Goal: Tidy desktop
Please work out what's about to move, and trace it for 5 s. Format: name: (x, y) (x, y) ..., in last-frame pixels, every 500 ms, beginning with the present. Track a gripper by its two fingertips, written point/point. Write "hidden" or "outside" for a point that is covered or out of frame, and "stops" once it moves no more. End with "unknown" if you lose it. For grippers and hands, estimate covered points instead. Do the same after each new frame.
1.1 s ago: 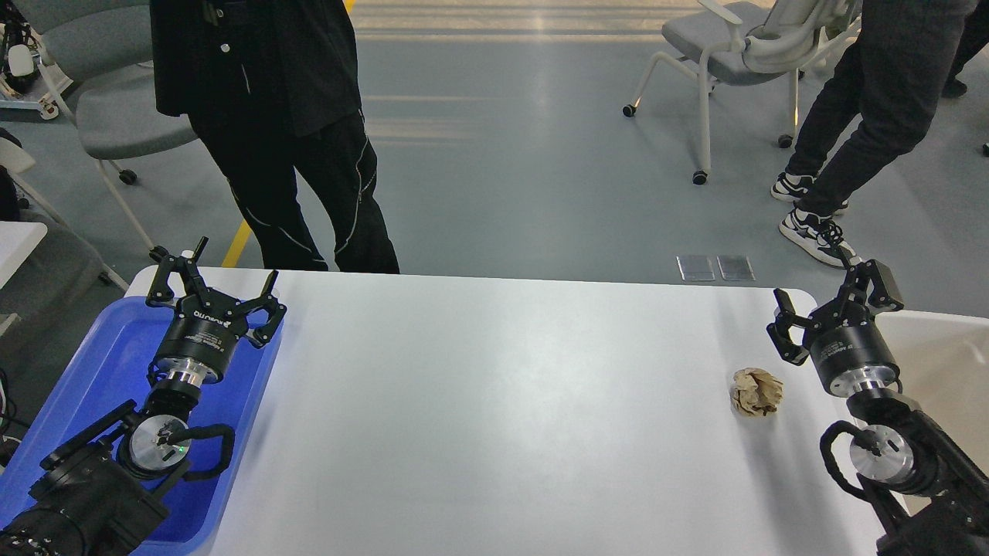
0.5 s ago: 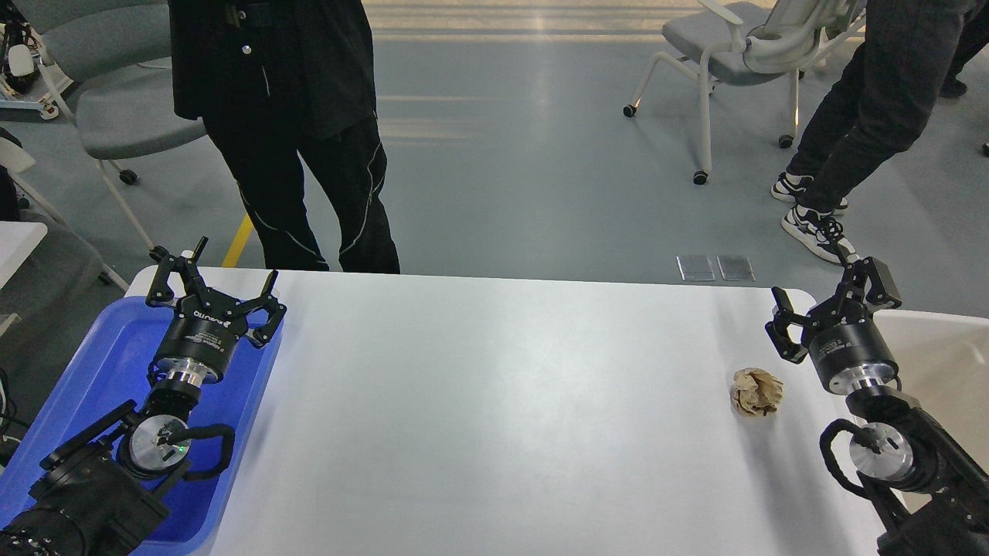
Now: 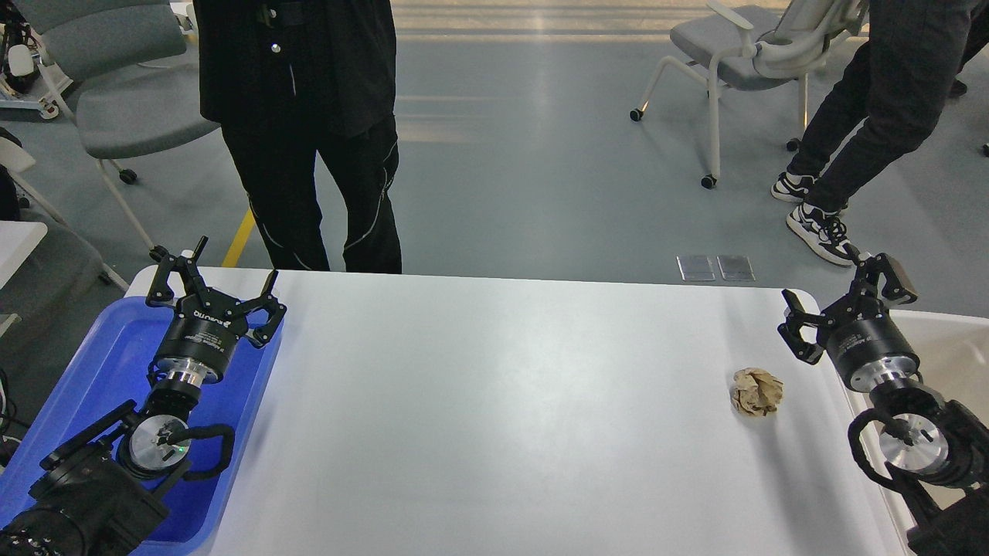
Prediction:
crumpled brown paper ball: (757, 392) (757, 392) (757, 392) (757, 392) (757, 392) (757, 392) (757, 392) (757, 392) (757, 391) (756, 376) (759, 353)
robot's right gripper: (859, 246)/(801, 286) (836, 230)/(799, 284) (815, 254)/(826, 309) (807, 313)/(852, 346) (763, 347)/(813, 370) (743, 362)/(795, 381) (730, 358)/(782, 375) (719, 363)/(771, 380) (743, 377)/(743, 377) (735, 375)/(735, 375) (727, 342)/(727, 342)

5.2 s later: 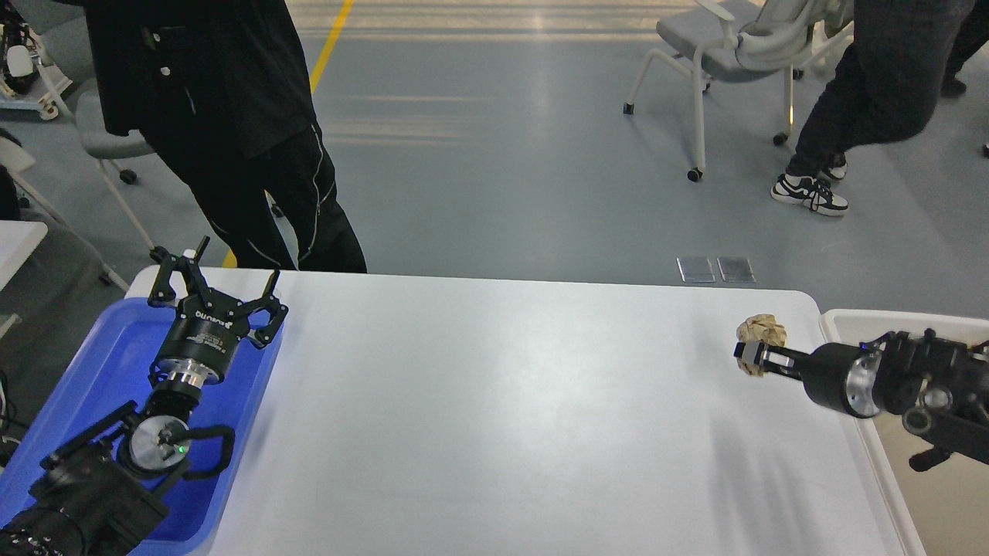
crumpled brown paper ball: (760, 343) (808, 307) (876, 290) (940, 313) (986, 347) (987, 376) (986, 403) (983, 425) (980, 436) hidden hidden
robot's right gripper: (740, 336)/(740, 336) (779, 306)/(779, 306) (841, 277)/(841, 277) (929, 283)/(929, 283) outside outside outside outside outside outside outside/(941, 354)

